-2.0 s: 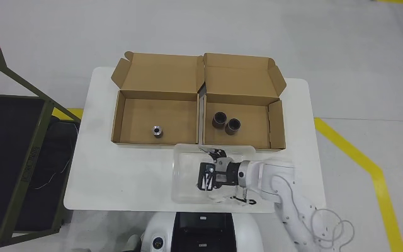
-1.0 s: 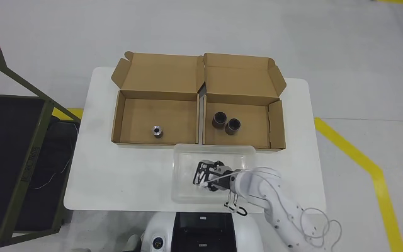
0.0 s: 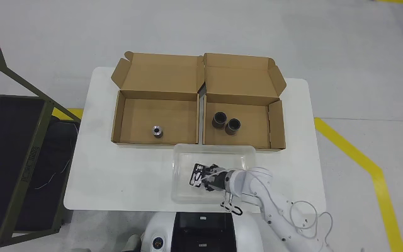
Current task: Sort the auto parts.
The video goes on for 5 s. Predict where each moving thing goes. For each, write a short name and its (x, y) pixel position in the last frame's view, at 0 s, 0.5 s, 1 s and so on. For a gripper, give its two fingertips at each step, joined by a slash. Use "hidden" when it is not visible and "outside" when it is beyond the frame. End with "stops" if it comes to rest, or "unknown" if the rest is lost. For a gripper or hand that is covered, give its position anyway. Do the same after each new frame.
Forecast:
small silver metal fitting: hidden hidden hidden hidden hidden hidden hidden hidden hidden (196, 161) (199, 147)
robot gripper: (197, 165)/(194, 185) (194, 166)/(193, 187) (193, 168)/(192, 186) (192, 171)/(191, 185) (191, 174)/(191, 184) (191, 175)/(191, 183) (193, 173)/(192, 182) (195, 168)/(193, 177) (195, 163)/(193, 172) (195, 157)/(192, 166) (198, 142)/(195, 150)

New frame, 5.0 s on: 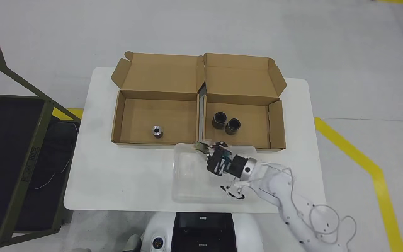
small silver metal fitting: (199, 147) (210, 130) (221, 126) (219, 125) (200, 127) (184, 127) (176, 125) (171, 126) (170, 134) (170, 139) (169, 141)
robot gripper: (198, 142)/(195, 150) (212, 125)/(207, 135) (221, 120)/(218, 130) (219, 119)/(216, 129) (198, 121)/(195, 130) (182, 122)/(179, 130) (174, 120)/(172, 129) (170, 120)/(168, 130) (167, 111)/(165, 133) (180, 107)/(173, 138) (204, 111)/(189, 144)

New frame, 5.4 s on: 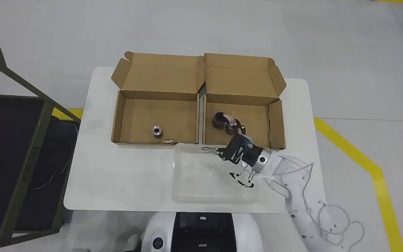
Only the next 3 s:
robot gripper: (223, 115)/(201, 148) (258, 120)/(229, 151) (290, 125)/(256, 151) (311, 127)/(273, 151) (315, 129)/(276, 152) stops

